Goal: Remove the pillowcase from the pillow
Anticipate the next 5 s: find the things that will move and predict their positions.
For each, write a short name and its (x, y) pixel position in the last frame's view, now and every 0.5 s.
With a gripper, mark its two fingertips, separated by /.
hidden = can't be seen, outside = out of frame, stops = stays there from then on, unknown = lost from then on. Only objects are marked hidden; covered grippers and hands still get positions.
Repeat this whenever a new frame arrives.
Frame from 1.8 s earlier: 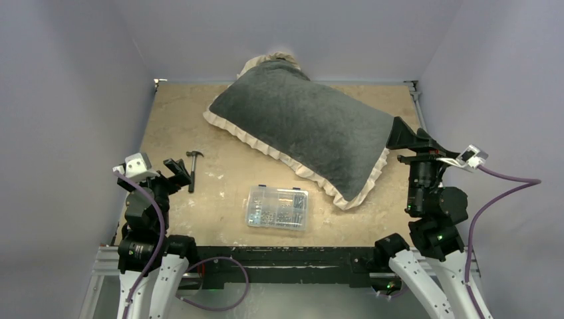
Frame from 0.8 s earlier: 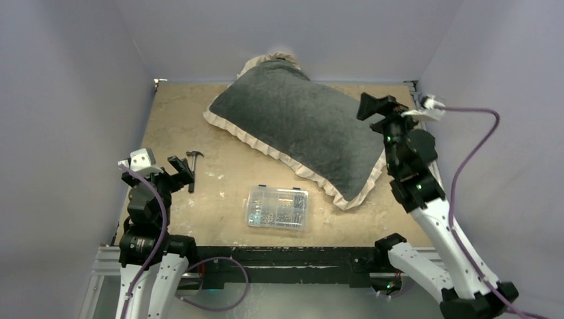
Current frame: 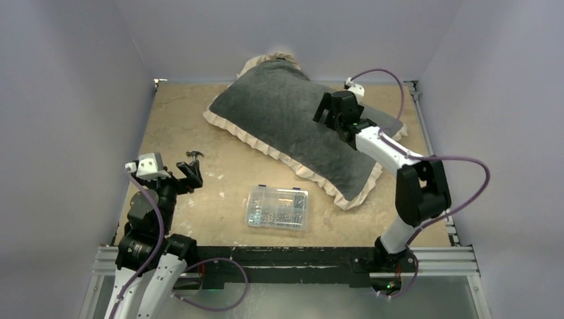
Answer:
grey and white ruffled pillowcase: (304, 126) (288, 126) (277, 129) (278, 132) (281, 134) (284, 132) (298, 120) (299, 111) (288, 113) (264, 124) (253, 124)
robot's left gripper: (167, 165)/(197, 160) (174, 163)/(202, 159) (202, 154)/(227, 147) (223, 151)/(244, 141) (235, 137)/(254, 125) (255, 145)/(268, 135) (280, 130)/(281, 129) (297, 139)/(304, 136) (272, 167)/(281, 163) (224, 163)/(237, 155) (195, 171)/(211, 161)
robot's right gripper: (318, 114)/(340, 123) (300, 121)/(300, 121) (282, 119)/(282, 119) (296, 86)/(319, 88) (316, 102)/(333, 104) (302, 120)/(310, 120) (308, 84)/(308, 84) (307, 81)/(307, 80) (285, 118)/(286, 117) (260, 149)/(260, 149) (252, 159)/(254, 158)

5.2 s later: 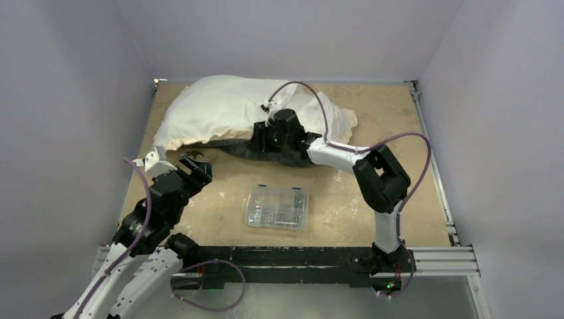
grey and white ruffled pillowcase: (255, 118) (257, 132) (256, 132) (256, 132) (256, 135) (256, 136) (256, 136) (256, 136) (253, 134) (244, 130) (242, 132)
robot's left gripper: (193, 173)/(210, 163) (190, 156)/(212, 144) (230, 152)/(253, 146) (245, 142)/(267, 139) (258, 142)/(280, 141) (278, 136)/(300, 138) (295, 131)/(318, 136) (295, 140)/(315, 145) (295, 136)/(296, 136) (260, 121)/(261, 121) (259, 132)/(260, 132)
robot's right gripper: (248, 146)/(257, 143) (275, 95)/(298, 95) (297, 113)/(320, 119) (300, 119)/(323, 127) (314, 136)/(334, 150) (320, 149)/(331, 160) (323, 154)/(324, 155) (322, 155)/(322, 155) (321, 155)/(322, 156) (322, 144)/(323, 145) (317, 128)/(329, 135)

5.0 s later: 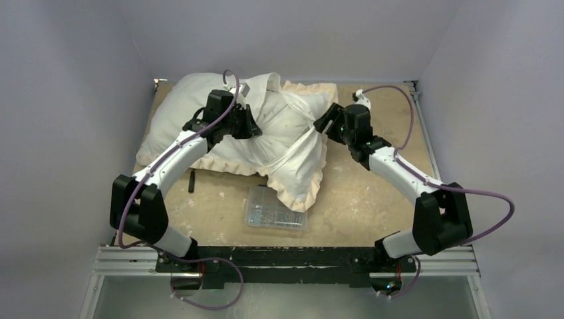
white pillow: (244, 126) (239, 131) (238, 129) (239, 122) (240, 125) (239, 126) (236, 124) (238, 120) (240, 114) (241, 117) (242, 122)
robot's left gripper: (259, 132)/(260, 132) (261, 136)/(262, 136) (255, 135)/(256, 135) (243, 124)/(244, 124) (268, 122)/(268, 122) (271, 120)/(272, 120) (271, 118)/(272, 118) (277, 106)/(278, 106) (277, 83)/(278, 82) (279, 97)/(280, 96) (271, 92)/(282, 89)
robot's right gripper: (316, 122)/(330, 130) (282, 111)/(304, 114) (326, 122)/(330, 124) (327, 123)/(334, 126) (306, 105)/(326, 105) (278, 136)/(295, 128) (268, 154)/(279, 146) (271, 159)/(271, 159) (266, 171)/(266, 171) (269, 160)/(274, 158) (270, 139)/(292, 132)

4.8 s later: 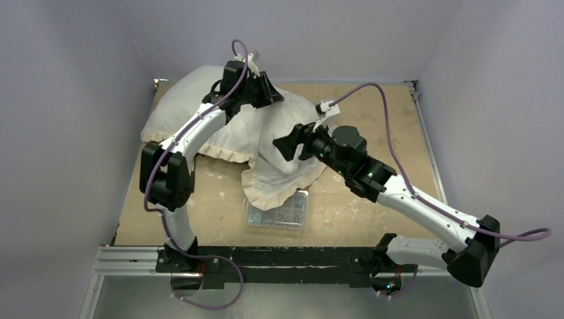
grey and white ruffled pillowcase: (235, 129) (236, 129) (236, 127) (236, 126) (236, 126) (237, 127) (243, 129) (247, 130) (245, 125) (244, 125) (237, 125)
white pillow: (241, 122) (243, 123) (243, 123) (243, 122) (243, 122) (245, 122) (258, 125) (264, 130) (279, 146) (279, 146) (271, 146)
robot's left gripper: (280, 100)/(283, 98) (247, 94)/(263, 92) (224, 148)/(242, 146) (230, 157)/(246, 154) (240, 170)/(254, 166) (246, 165)/(247, 165) (217, 143)/(217, 143) (210, 146)/(212, 144) (210, 147)/(220, 143) (207, 128)/(228, 124) (250, 107)/(273, 110)
robot's right gripper: (273, 141)/(291, 135) (264, 156)/(287, 152) (261, 164)/(281, 162) (268, 156)/(268, 156) (267, 155)/(267, 155) (268, 152)/(268, 152) (296, 132)/(296, 132) (289, 151)/(293, 150) (297, 101)/(321, 99) (311, 134)/(332, 137) (295, 136)/(295, 136)

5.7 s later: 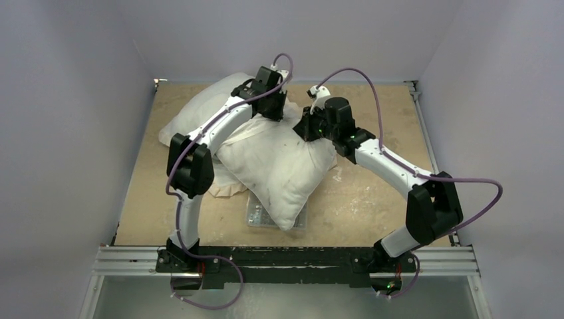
grey and white ruffled pillowcase: (226, 124) (225, 130) (225, 136) (225, 141) (226, 140) (229, 140) (235, 139) (241, 136) (235, 134) stops
white pillow: (260, 146) (266, 148) (274, 151) (280, 152) (281, 152) (284, 152) (288, 151) (295, 148) (294, 150) (296, 151) (299, 149)
robot's left gripper: (282, 117)/(282, 118) (239, 91)/(240, 91) (234, 104)/(236, 103) (218, 105)/(231, 101) (214, 150)/(228, 146) (224, 150)/(238, 146) (238, 149)/(239, 149) (217, 137)/(218, 137) (216, 142)/(217, 142) (219, 148)/(219, 148) (221, 151)/(222, 151)
robot's right gripper: (293, 130)/(293, 129) (309, 107)/(309, 107) (316, 117)/(316, 117) (304, 96)/(327, 97) (269, 128)/(293, 122) (273, 150)/(279, 149) (278, 146)/(278, 146) (309, 127)/(309, 127) (302, 120)/(319, 118) (245, 147)/(269, 138) (254, 162)/(277, 154)

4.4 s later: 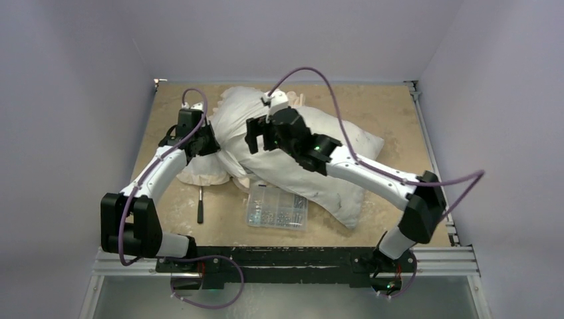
grey and white ruffled pillowcase: (232, 134) (231, 134) (249, 135) (261, 135) (266, 139) (278, 132) (281, 131) (283, 129) (278, 135) (281, 137) (284, 137)
white pillow: (296, 151) (296, 151) (308, 142) (318, 137) (325, 133) (337, 133) (339, 134) (347, 138) (356, 144) (359, 145) (361, 146)
robot's left gripper: (218, 147)/(219, 147) (220, 151)/(221, 150) (222, 149)/(223, 149) (230, 141)/(231, 141) (219, 146)/(231, 140) (220, 158)/(231, 152) (250, 165)/(261, 160) (246, 158)/(247, 158) (186, 147)/(187, 146) (202, 138)/(215, 132) (259, 137)/(273, 136)
robot's right gripper: (247, 138)/(271, 129) (251, 161)/(275, 152) (273, 143)/(273, 143) (301, 127)/(301, 127) (307, 120)/(307, 120) (318, 110)/(318, 110) (316, 112)/(316, 112) (324, 112)/(324, 112) (342, 104)/(343, 104) (341, 109)/(341, 109) (334, 108)/(334, 108)

